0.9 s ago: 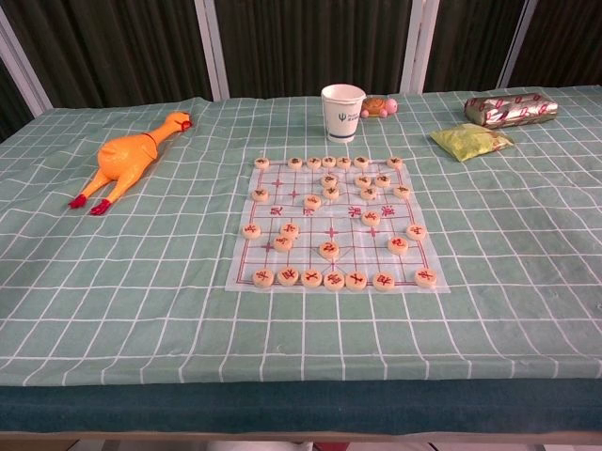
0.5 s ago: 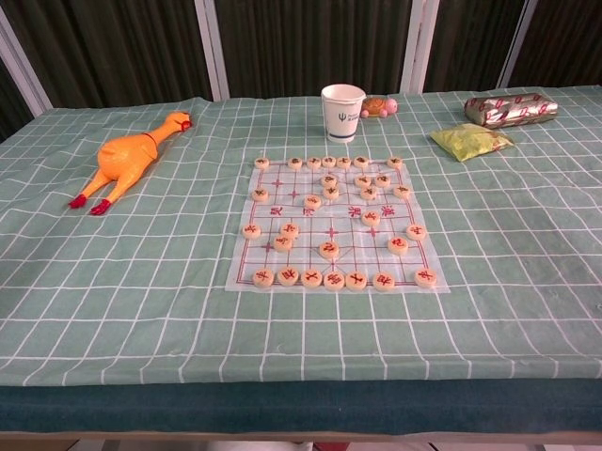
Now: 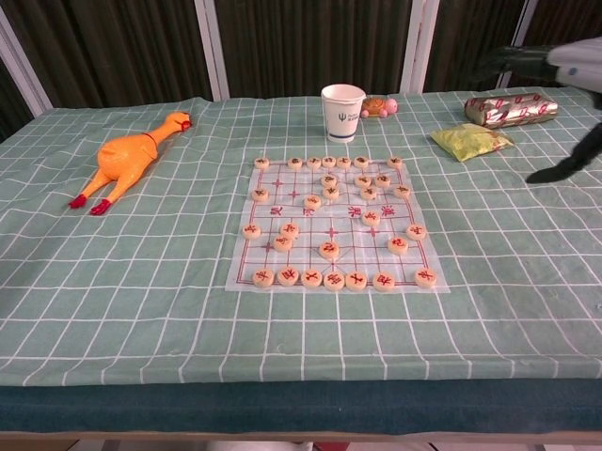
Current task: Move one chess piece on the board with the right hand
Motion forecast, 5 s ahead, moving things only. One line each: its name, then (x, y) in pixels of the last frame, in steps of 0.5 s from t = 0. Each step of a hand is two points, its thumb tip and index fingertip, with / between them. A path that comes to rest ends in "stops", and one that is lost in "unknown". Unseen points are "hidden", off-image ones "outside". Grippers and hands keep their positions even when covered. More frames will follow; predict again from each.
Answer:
round cream xiangqi piece: (312, 202) (312, 202) (312, 202) (312, 202) (312, 202) (312, 202) (315, 201) (320, 183) (346, 184) (354, 186) (352, 190)
five-fingered robot hand: (528, 180)/(473, 77) (372, 187)/(351, 148) (333, 196)/(319, 168) (314, 207)/(306, 185) (309, 210)/(304, 194) (310, 211)/(308, 195) (313, 210)/(311, 194) (318, 192)/(316, 176) (344, 192)/(342, 176) (351, 195)/(350, 179) (350, 198)/(348, 183)

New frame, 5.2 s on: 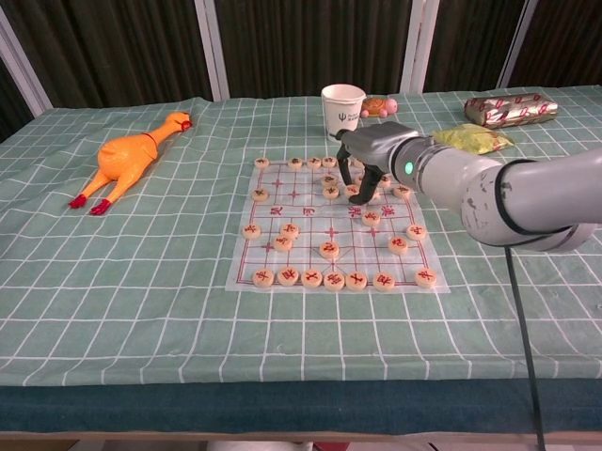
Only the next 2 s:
five-fingered robot hand: (350, 199)/(348, 184) (348, 198)/(343, 179) (350, 190)/(337, 157) (357, 171)/(328, 99) outside

